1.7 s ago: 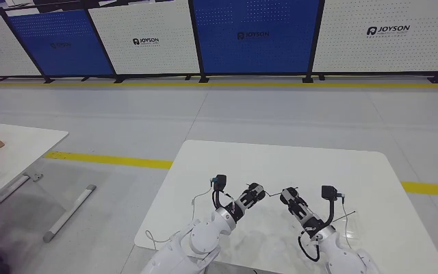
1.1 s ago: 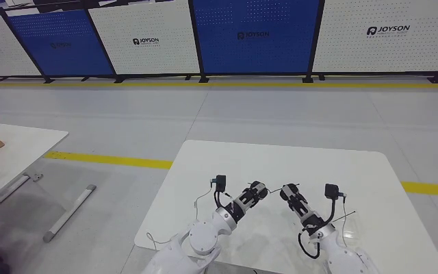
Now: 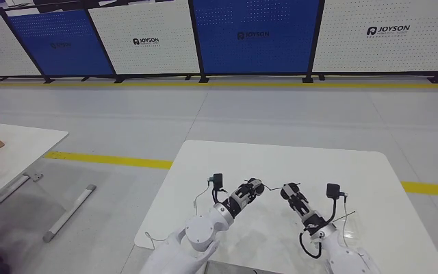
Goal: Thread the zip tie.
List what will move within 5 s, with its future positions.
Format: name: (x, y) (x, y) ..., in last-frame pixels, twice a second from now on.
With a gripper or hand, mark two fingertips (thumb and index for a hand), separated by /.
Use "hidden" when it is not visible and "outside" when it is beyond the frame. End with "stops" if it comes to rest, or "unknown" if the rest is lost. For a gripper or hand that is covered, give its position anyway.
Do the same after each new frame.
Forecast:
black zip tie: (258, 184) (258, 184) (257, 186) (257, 188) (258, 189) (258, 190) (256, 194) (255, 197) stops
black zip tie: (285, 186) (283, 186) (285, 186) (285, 186) (285, 186) (284, 186) (281, 189) (278, 192) stops
robot's left gripper: (261, 179)/(261, 179) (261, 180)/(261, 180) (261, 184)/(262, 177) (264, 188)/(266, 181) (266, 187)/(268, 184) (268, 186)/(268, 186) (269, 189)/(269, 189) (266, 193)/(266, 192) stops
robot's right gripper: (284, 185)/(284, 185) (281, 184)/(282, 184) (283, 184)/(283, 184) (284, 184)/(284, 184) (283, 184)/(284, 184) (282, 184)/(283, 184) (281, 187)/(281, 187) (276, 190)/(277, 190) (276, 190)/(276, 190) (275, 190)/(275, 190) (275, 187)/(283, 192)

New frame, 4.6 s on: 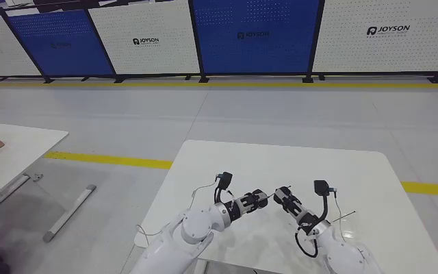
black zip tie: (255, 199) (256, 199) (257, 200) (257, 200) (257, 199) (257, 199) (258, 199) (257, 199) (256, 190) (256, 185) (259, 186)
black zip tie: (277, 192) (277, 192) (278, 192) (278, 192) (279, 192) (279, 192) (279, 192) (278, 192) (276, 182) (276, 175) (279, 176)
robot's left gripper: (267, 193)/(267, 193) (267, 194)/(267, 194) (268, 195)/(268, 195) (268, 195)/(268, 194) (263, 196)/(268, 190) (261, 196)/(266, 190) (264, 193)/(264, 193) (265, 193)/(265, 193) (259, 183)/(259, 183) stops
robot's right gripper: (275, 189)/(276, 190) (276, 188)/(282, 191) (279, 188)/(279, 188) (278, 189)/(278, 189) (281, 189)/(281, 189) (283, 189)/(283, 189) (282, 188)/(282, 188) (279, 188)/(279, 188) (280, 188)/(291, 195) (275, 196)/(296, 199) (271, 199)/(294, 200)

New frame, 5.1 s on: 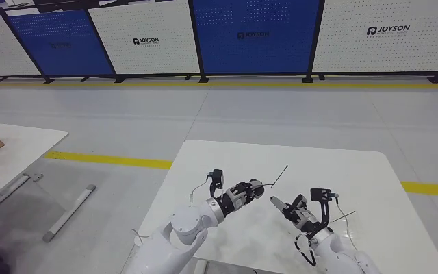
black zip tie: (259, 186) (264, 191) (264, 192) (264, 193) (264, 194) (262, 192) (261, 190) (260, 188) (259, 186) (263, 185) (245, 182)
black zip tie: (279, 177) (284, 184) (285, 186) (285, 186) (284, 187) (281, 187) (278, 189) (274, 191) (273, 193) (276, 190) (255, 188)
robot's left gripper: (262, 181)/(262, 181) (267, 187)/(267, 187) (267, 188)/(267, 188) (267, 189)/(267, 189) (267, 189)/(267, 189) (267, 188)/(267, 188) (268, 186)/(268, 185) (266, 182)/(266, 182) (266, 181)/(266, 181) (264, 180)/(264, 180) (247, 178)/(247, 177)
robot's right gripper: (271, 199)/(295, 199) (272, 195)/(282, 194) (268, 196)/(277, 195) (268, 196)/(276, 194) (272, 195)/(272, 195) (271, 195)/(271, 195) (271, 196)/(271, 196) (270, 198)/(271, 198) (270, 199)/(270, 199) (268, 197)/(272, 196) (304, 191)/(313, 194)

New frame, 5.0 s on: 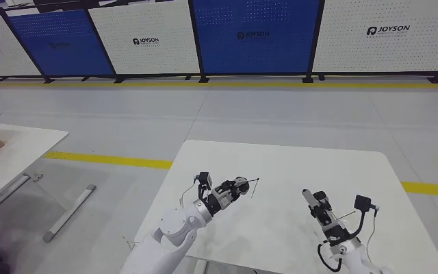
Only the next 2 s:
black zip tie: (245, 182) (242, 180) (235, 178) (228, 177) (222, 175)
black zip tie: (255, 188) (251, 186) (243, 183) (233, 179) (226, 176)
robot's left gripper: (247, 178)/(247, 177) (245, 178)/(245, 178) (228, 170)/(228, 170) (225, 172)/(225, 172) (224, 171)/(224, 171)
robot's right gripper: (304, 191)/(313, 194) (308, 191)/(313, 194) (370, 188)/(353, 198) (378, 189)/(359, 199) (378, 189)/(359, 199)

